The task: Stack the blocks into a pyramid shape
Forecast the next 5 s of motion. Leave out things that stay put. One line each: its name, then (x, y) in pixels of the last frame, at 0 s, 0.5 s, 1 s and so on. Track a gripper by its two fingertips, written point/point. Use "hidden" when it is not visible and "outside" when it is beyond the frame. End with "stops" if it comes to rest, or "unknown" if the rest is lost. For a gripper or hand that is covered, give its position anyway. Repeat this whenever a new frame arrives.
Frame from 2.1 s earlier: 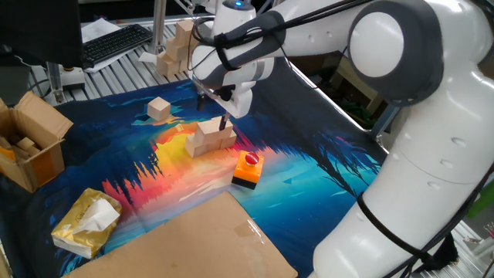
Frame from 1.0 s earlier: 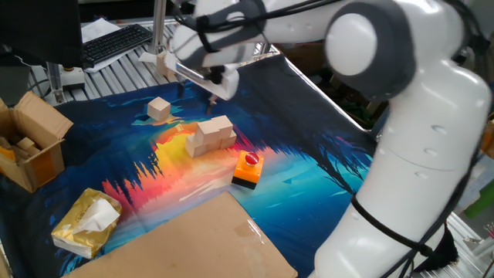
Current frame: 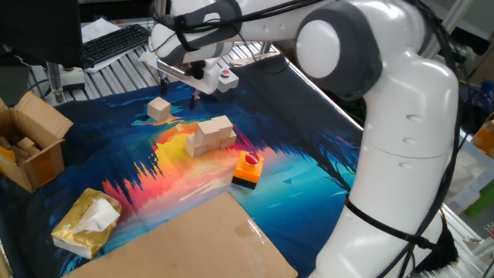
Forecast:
gripper: (190, 108)/(165, 96) (190, 108)/(165, 96) (190, 108)/(164, 96) (189, 109)/(164, 96) (179, 104)/(155, 91) (168, 104)/(146, 91) (166, 106)/(145, 93) (167, 109)/(146, 96) (167, 111)/(147, 97) stops

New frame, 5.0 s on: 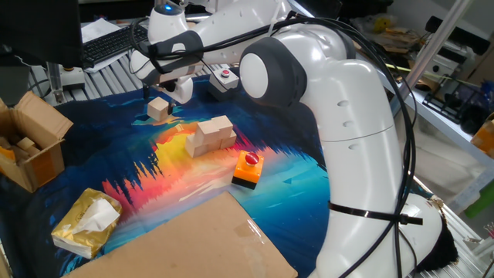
wooden cube block: (159, 109) (159, 109) (159, 108) (158, 106) (157, 104) (157, 102) (158, 97) (167, 95) (174, 93) (184, 94) (184, 93)
gripper: (168, 113)/(148, 100) (169, 113)/(148, 100) (169, 113)/(148, 100) (169, 113)/(148, 100) (164, 110)/(153, 103) (164, 104)/(152, 98) (166, 97)/(152, 93) (170, 93)/(156, 90) (182, 91)/(167, 91) (191, 91)/(176, 92) (192, 90)/(177, 91)

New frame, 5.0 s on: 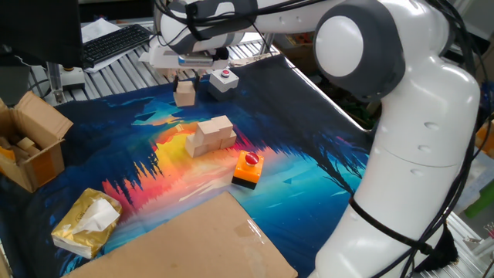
wooden cube block: (184, 93) (187, 95) (197, 100) (208, 107) (212, 111) (214, 114) (216, 116) stops
gripper: (192, 90)/(177, 91) (193, 91)/(178, 91) (207, 98)/(193, 99) (215, 103)/(202, 105) (219, 108)/(206, 111) (221, 111)/(208, 114) (222, 112)/(209, 115) stops

